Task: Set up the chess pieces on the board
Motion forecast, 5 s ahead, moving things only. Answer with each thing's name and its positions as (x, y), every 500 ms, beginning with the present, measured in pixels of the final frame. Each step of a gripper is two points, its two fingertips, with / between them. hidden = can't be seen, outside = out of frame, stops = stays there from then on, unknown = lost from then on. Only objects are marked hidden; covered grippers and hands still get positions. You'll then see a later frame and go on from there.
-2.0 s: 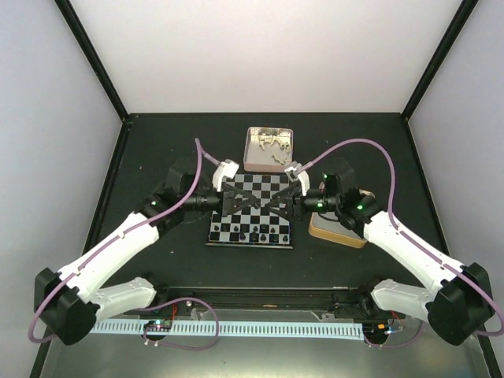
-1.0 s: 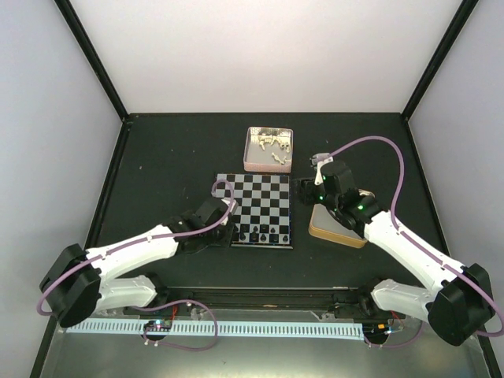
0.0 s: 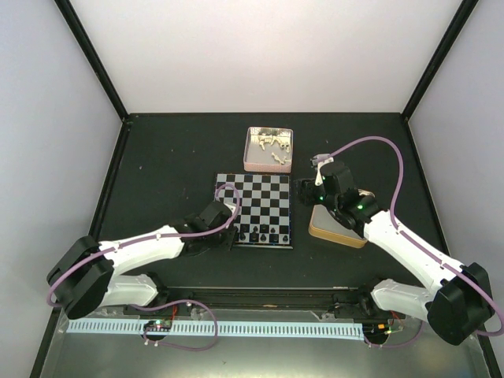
black chess piece: hidden hidden (350, 221) (350, 221) (349, 220) (338, 195) (297, 191) (277, 193) (273, 191) (271, 193) hidden
left gripper: (235, 234)/(230, 239) (232, 226)/(227, 234) (229, 218)/(225, 229) (231, 214)/(226, 227) (231, 214)/(227, 227) (238, 209)/(233, 223) (260, 200)/(253, 214) (275, 196)/(269, 210) (275, 193)/(268, 204) (259, 200)/(256, 204) (220, 226)/(215, 229)
right gripper: (297, 182)/(300, 195) (315, 176)/(316, 191) (343, 206)/(348, 213) (341, 216)/(350, 221) (344, 216)/(350, 220) (337, 192)/(338, 197) (296, 190)/(299, 195) (277, 190)/(278, 195) (273, 188)/(275, 193) (275, 182)/(280, 195) (284, 178)/(291, 190)

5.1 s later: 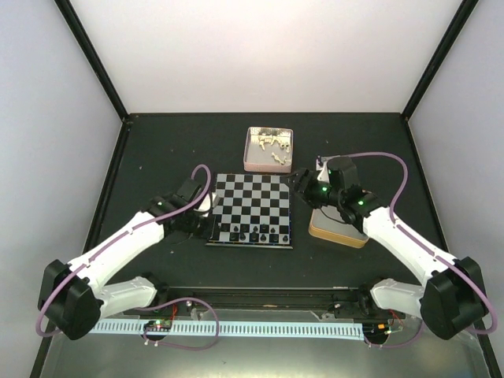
black chess piece: hidden hidden hidden hidden hidden hidden (346, 204) (346, 204) (346, 204) (339, 196) (308, 193)
left gripper: (214, 230)/(209, 232) (214, 235)/(209, 236) (216, 234)/(211, 236) (217, 232)/(212, 235) (219, 230)/(213, 234) (227, 198)/(223, 209) (234, 197)/(229, 208) (238, 196)/(232, 207) (238, 195)/(233, 206) (242, 196)/(236, 205) (250, 197)/(245, 204)
right gripper: (285, 178)/(292, 189) (288, 184)/(296, 194) (290, 188)/(299, 197) (292, 188)/(300, 197) (297, 189)/(304, 198) (336, 197)/(340, 206) (341, 200)/(347, 207) (343, 202)/(348, 207) (343, 202)/(348, 206) (337, 194)/(341, 198) (308, 191)/(310, 197)

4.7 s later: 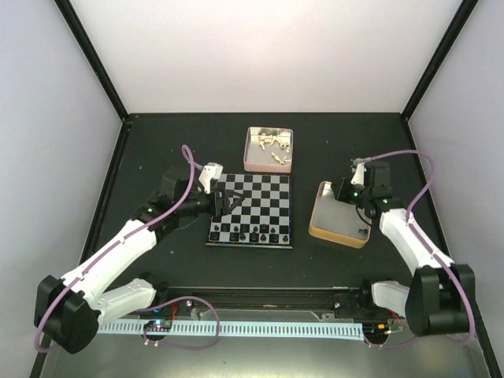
black chess piece: (333, 188) (291, 197) (257, 205) (254, 208) (244, 206) hidden hidden (224, 235) stops
left gripper: (245, 196)/(239, 204) (253, 198)/(249, 204) (260, 200)/(257, 204) (256, 204)/(253, 208) (236, 210)/(233, 214) (222, 226)/(218, 230) (224, 232)/(220, 235) (227, 233)/(222, 236) (227, 232)/(221, 237) (227, 222)/(222, 232) (229, 211)/(224, 222)
right gripper: (332, 186)/(335, 191) (291, 195)/(293, 200) (258, 203)/(259, 208) (259, 206)/(260, 213) (278, 195)/(276, 205) (307, 183)/(308, 196) (325, 182)/(321, 196) (325, 182)/(321, 196) (326, 182)/(322, 196) (331, 181)/(329, 193) (329, 182)/(331, 189)

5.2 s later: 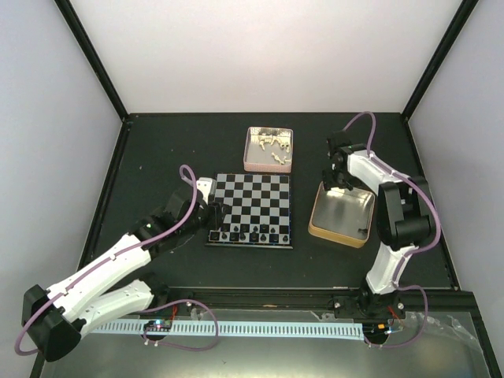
yellow metal tin: (341, 214) (340, 209) (339, 201) (336, 204) (335, 204) (334, 203) (332, 200) stops
black chess pawn: (363, 231) (353, 230) hidden hidden hidden hidden hidden hidden (312, 187) stops
right gripper: (325, 184)/(330, 189) (337, 183)/(342, 187) (350, 194)/(355, 198) (348, 215)/(353, 220) (345, 176)/(349, 182) (340, 175)/(345, 180) (341, 178)/(346, 183) (343, 181)/(348, 187) (346, 185)/(350, 192) (327, 181)/(332, 192) (316, 179)/(321, 192)

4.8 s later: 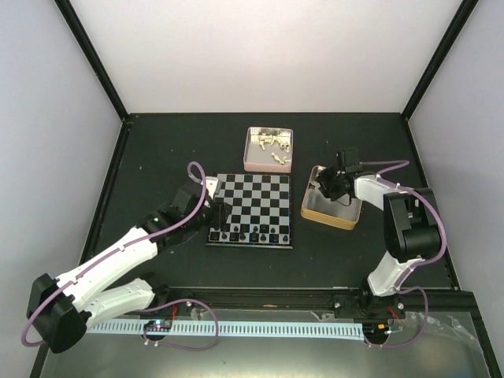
black chess pawn: (312, 187) (312, 187) (313, 184) (311, 188) (298, 192) (276, 189) (264, 187) (262, 190) (258, 191) stops
left gripper: (232, 206)/(227, 218) (232, 206)/(227, 217) (232, 206)/(227, 217) (245, 203)/(239, 214) (262, 203)/(256, 212) (269, 198)/(262, 207) (270, 194)/(263, 202) (266, 194)/(261, 202) (263, 195)/(260, 202) stops
right gripper: (317, 178)/(322, 191) (314, 181)/(318, 193) (313, 182)/(315, 187) (312, 186)/(314, 190) (298, 189)/(301, 194) (276, 187)/(278, 192) (264, 184)/(265, 189) (262, 187)/(263, 191) (258, 189)/(259, 193) stops

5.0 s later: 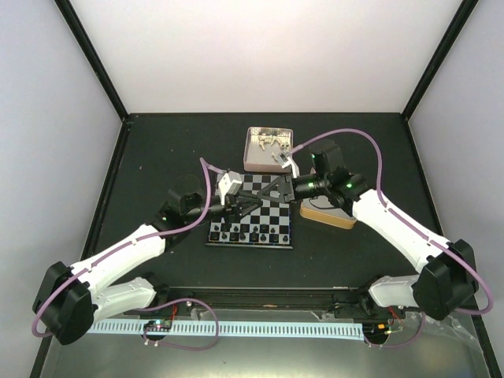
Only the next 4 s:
black chess pawn: (256, 194) (257, 194) hidden hidden hidden (283, 229) stops
left gripper: (261, 195)/(261, 204) (260, 195)/(262, 206) (251, 193)/(245, 205) (244, 192)/(237, 204) (243, 191)/(236, 204) (242, 191)/(236, 204) (241, 192)/(236, 204) (230, 193)/(225, 207) (194, 197)/(192, 214)
right gripper: (257, 192)/(258, 196) (258, 191)/(259, 195) (276, 216)/(280, 218) (280, 226)/(284, 227) (280, 229)/(285, 228) (280, 229)/(286, 228) (278, 226)/(285, 225) (292, 212)/(296, 219) (334, 200)/(332, 217)

